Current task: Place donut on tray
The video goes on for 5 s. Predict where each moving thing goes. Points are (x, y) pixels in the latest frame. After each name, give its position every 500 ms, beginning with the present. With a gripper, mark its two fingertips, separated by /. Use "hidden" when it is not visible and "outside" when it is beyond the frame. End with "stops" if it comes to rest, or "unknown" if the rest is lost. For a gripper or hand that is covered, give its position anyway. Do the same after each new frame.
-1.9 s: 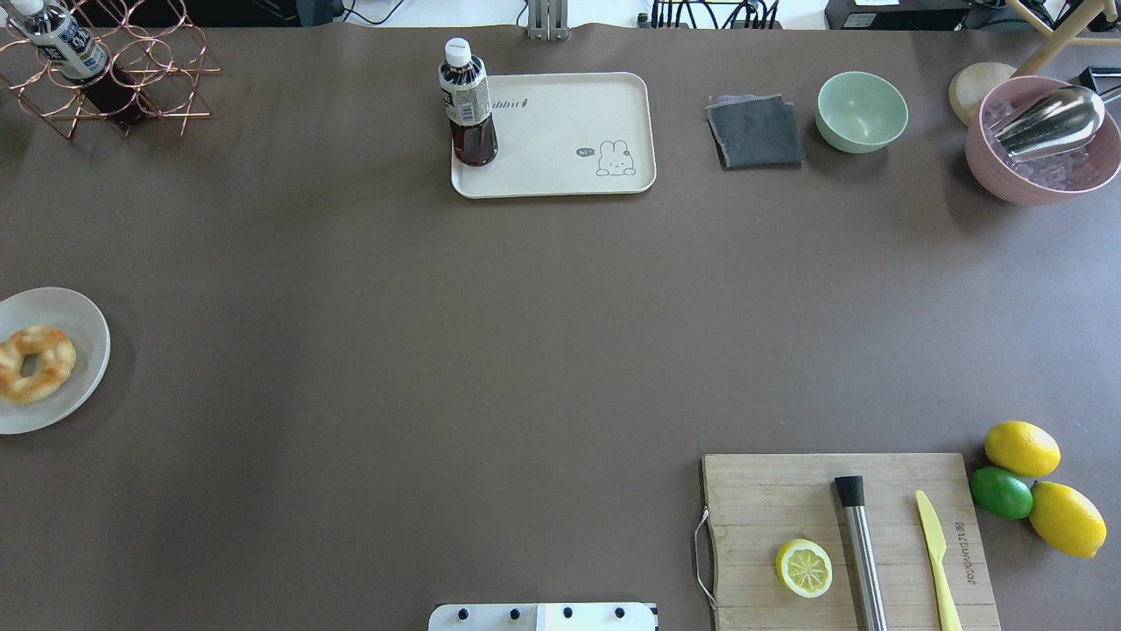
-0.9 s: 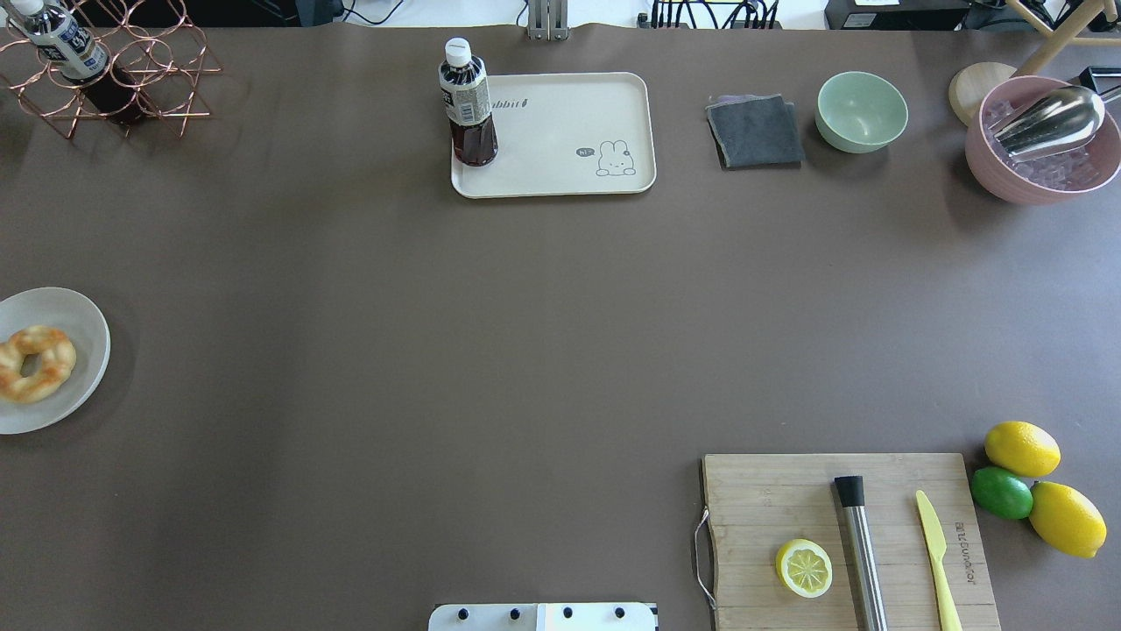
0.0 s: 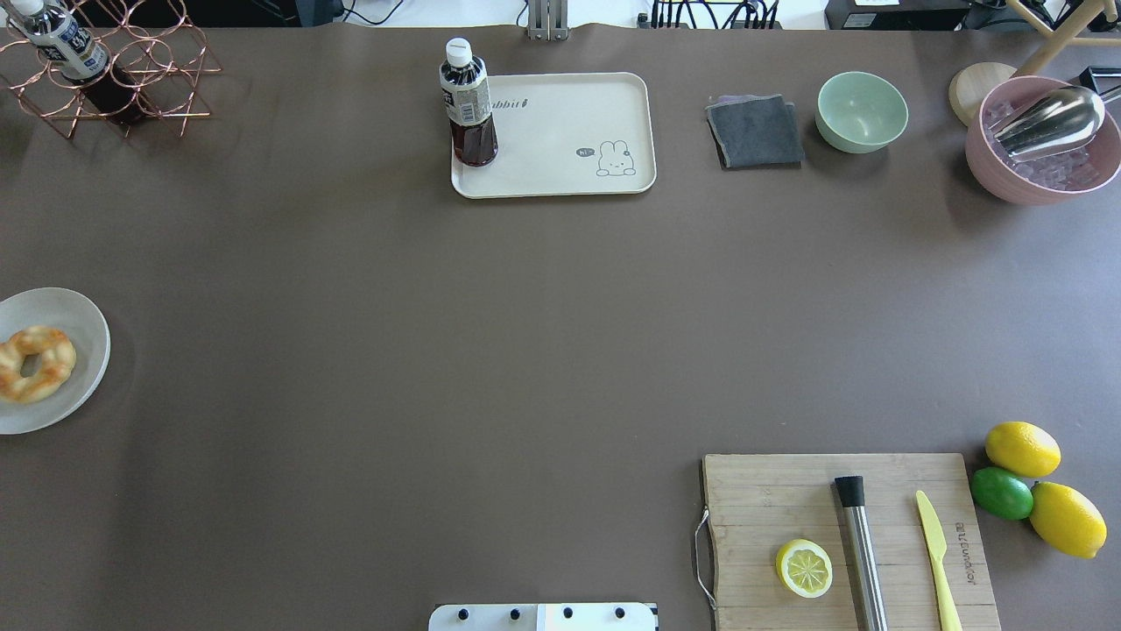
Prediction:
white round plate: (30, 361) (30, 361) (30, 361) (43, 356) (82, 341) (122, 325) (200, 317) (339, 320) (483, 323) (564, 337) (603, 351)
golden twisted donut: (30, 365) (30, 365) (30, 365) (43, 360) (82, 346) (122, 331) (198, 325) (331, 328) (465, 327) (543, 340) (581, 353)
robot's left gripper: outside outside outside outside outside (20, 327)/(21, 327) (111, 321)/(113, 321) (260, 341)/(262, 341) (402, 344)/(404, 343) (488, 376)/(491, 374) (515, 387)/(518, 385)
robot's right gripper: outside outside outside outside outside outside outside (1071, 256)/outside (942, 252)/(990, 263) (811, 282)/(875, 299) (725, 320)/(793, 338)

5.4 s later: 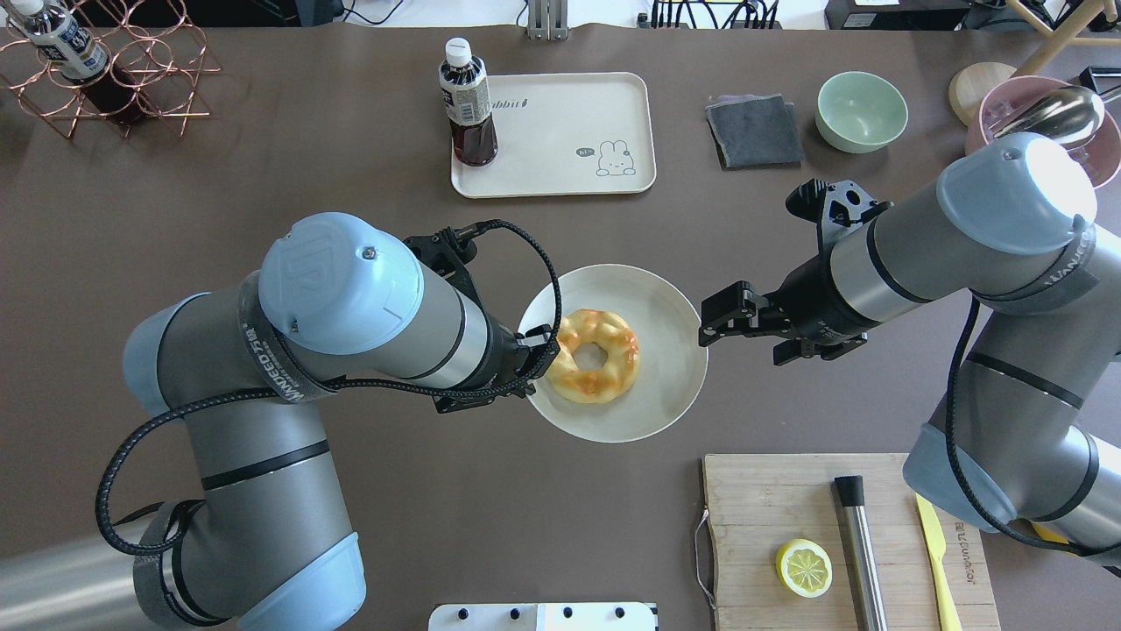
white round plate: (613, 354) (618, 355) (621, 357) (618, 367) (626, 355) (640, 328) (643, 273) (626, 205) (605, 137) (580, 118) (571, 120)
golden twisted donut: (590, 356) (595, 357) (599, 358) (595, 365) (603, 355) (618, 332) (624, 277) (611, 207) (596, 137) (576, 116) (564, 118)
robot's left gripper: (526, 388)/(528, 387) (530, 388)/(533, 386) (533, 388)/(536, 386) (533, 388)/(536, 386) (526, 391)/(545, 381) (483, 390)/(552, 354) (453, 385)/(525, 346) (423, 393)/(496, 353) (418, 397)/(491, 357) (399, 399)/(472, 360) (322, 395)/(403, 361)
robot's right gripper: (701, 340)/(769, 357) (689, 355)/(754, 370) (695, 374)/(719, 379) (696, 382)/(700, 383) (696, 381)/(699, 382) (715, 356)/(718, 357) (724, 301)/(726, 302) (694, 224)/(696, 225) (658, 174)/(660, 176) (623, 161)/(624, 163) (608, 165)/(610, 167)

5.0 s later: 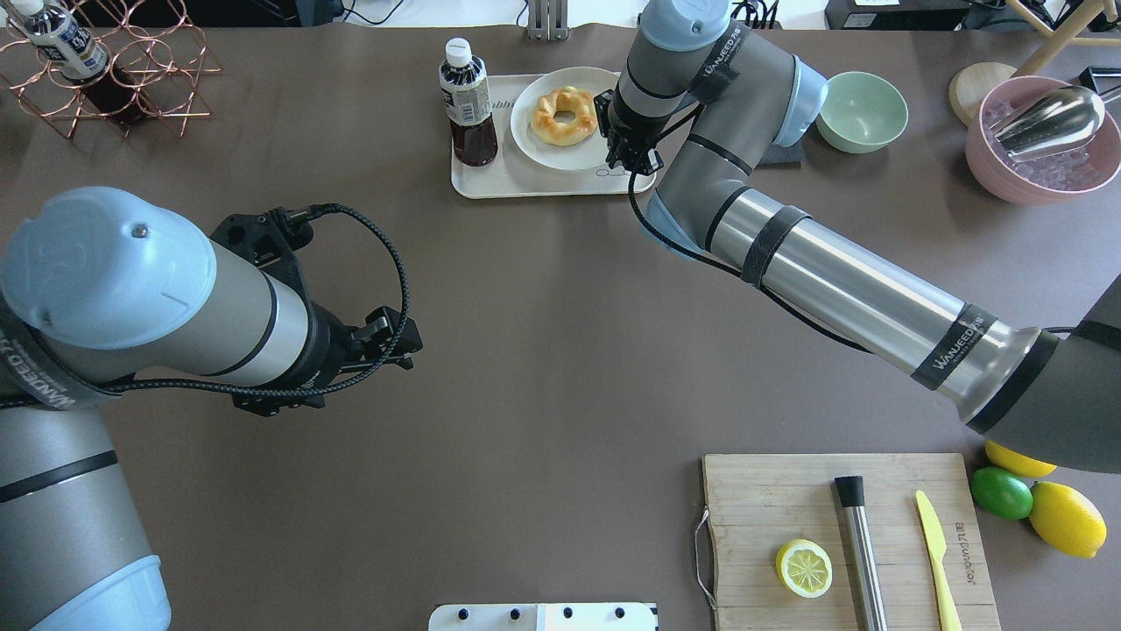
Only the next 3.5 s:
robot's left gripper: (330, 396)/(410, 362) (255, 367)/(341, 345) (186, 325)/(273, 327) (106, 293)/(187, 311) outside/(68, 283) outside outside outside
robot's right gripper: (609, 165)/(610, 167) (603, 142)/(624, 169) (698, 134)/(742, 177) (856, 155)/(907, 192) (1007, 209)/(1063, 236) outside outside outside

